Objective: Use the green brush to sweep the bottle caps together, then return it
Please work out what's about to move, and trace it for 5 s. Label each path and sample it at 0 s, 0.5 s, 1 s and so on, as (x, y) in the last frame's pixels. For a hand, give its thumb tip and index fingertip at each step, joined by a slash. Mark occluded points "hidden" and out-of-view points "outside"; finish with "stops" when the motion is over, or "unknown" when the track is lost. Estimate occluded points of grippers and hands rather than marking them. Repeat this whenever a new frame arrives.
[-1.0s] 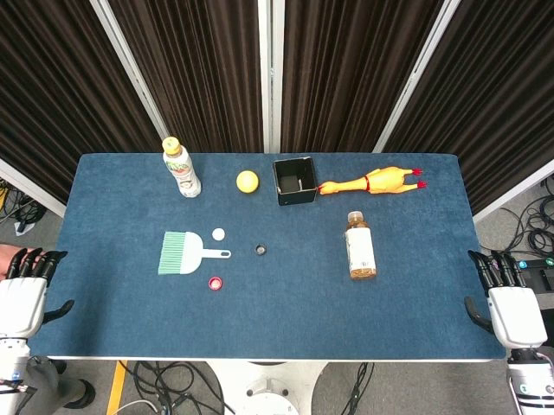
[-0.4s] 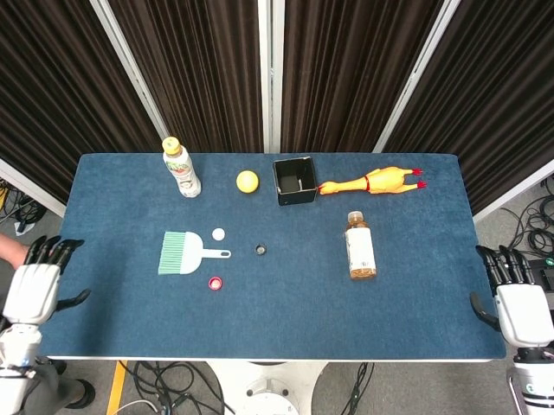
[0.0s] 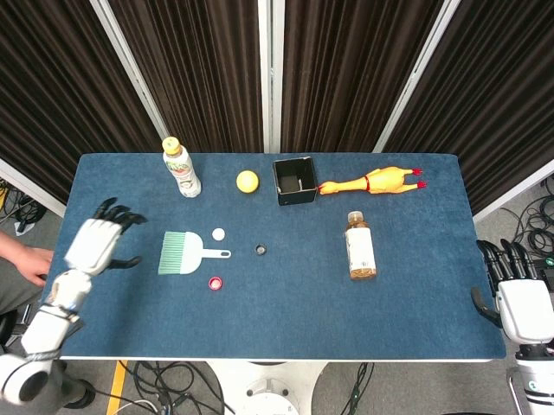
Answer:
green brush: (188, 252) (188, 252) (188, 252) (188, 252) (188, 252) (189, 254) (190, 241) (191, 223) (228, 230) (250, 237) (235, 244)
left robot hand: (140, 259)/(146, 220) (195, 256)/(203, 228) (203, 264)/(214, 233) (211, 260)/(222, 237) (213, 260)/(223, 239) (212, 259)/(222, 241) (205, 243)/(213, 223) (203, 224)/(210, 203) (239, 231)/(248, 211) (262, 239)/(272, 221) (247, 244)/(254, 226)
right robot hand: (474, 289)/(478, 241) (482, 290)/(488, 241) (488, 292)/(495, 244) (493, 294)/(499, 246) (500, 295)/(508, 246) (503, 296)/(512, 247) (502, 297)/(510, 247) (501, 297)/(510, 247) (500, 296)/(508, 247) (505, 299)/(515, 248) (506, 299)/(515, 248)
human hand on the left: outside (12, 399)/(9, 413) (28, 375)/(38, 405) outside outside outside (29, 373)/(40, 402) outside (14, 386)/(13, 413) stops

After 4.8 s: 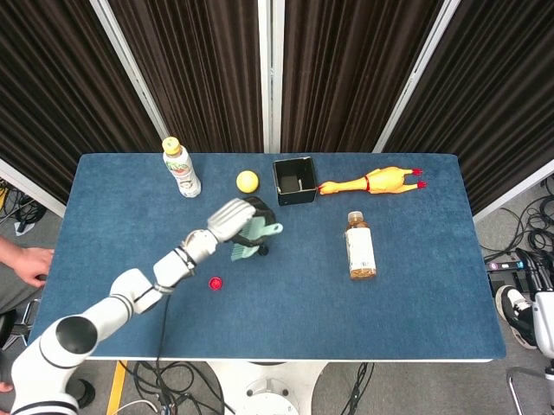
green brush: (251, 237) (212, 254) (194, 272) (212, 279) (233, 264) (254, 248) (260, 240) (214, 230) (195, 252) (193, 259) (193, 259)
red bottle cap: (215, 283) (215, 283) (215, 283) hidden hidden hidden hidden (253, 254) stops
left robot hand: (263, 239)/(273, 221) (223, 251)/(227, 232) (205, 267)/(205, 246) (223, 275)/(222, 253) (245, 259)/(243, 238) (267, 245)/(265, 224) (272, 236)/(270, 216) (228, 239)/(236, 216) (212, 262)/(222, 240) (202, 268)/(216, 222) (92, 274)/(80, 225)
right robot hand: (507, 300)/(517, 249) (503, 297)/(512, 247) (502, 295)/(510, 246) (503, 295)/(511, 246) (508, 296)/(517, 247) (511, 296)/(519, 247) (514, 297)/(524, 247) (501, 293)/(509, 245) (498, 294)/(506, 246) (497, 294)/(505, 246) (485, 299)/(492, 251)
human hand on the right: (59, 252)/(45, 284) (58, 253)/(44, 286) (58, 254)/(44, 287) (57, 253)/(45, 286) (57, 252)/(45, 285) (57, 252)/(44, 287) (57, 253)/(44, 288) (57, 253)/(44, 288) (57, 253)/(44, 287) (57, 252)/(45, 284) (47, 244)/(42, 270)
human hand on the left: (12, 386)/(9, 413) (11, 388)/(18, 413) (10, 389)/(24, 413) (22, 375)/(26, 407) (26, 375)/(36, 405) (29, 375)/(39, 404) (29, 374)/(40, 404) (29, 375)/(39, 404) (29, 375)/(40, 405) (26, 374)/(43, 402) (52, 373)/(63, 399)

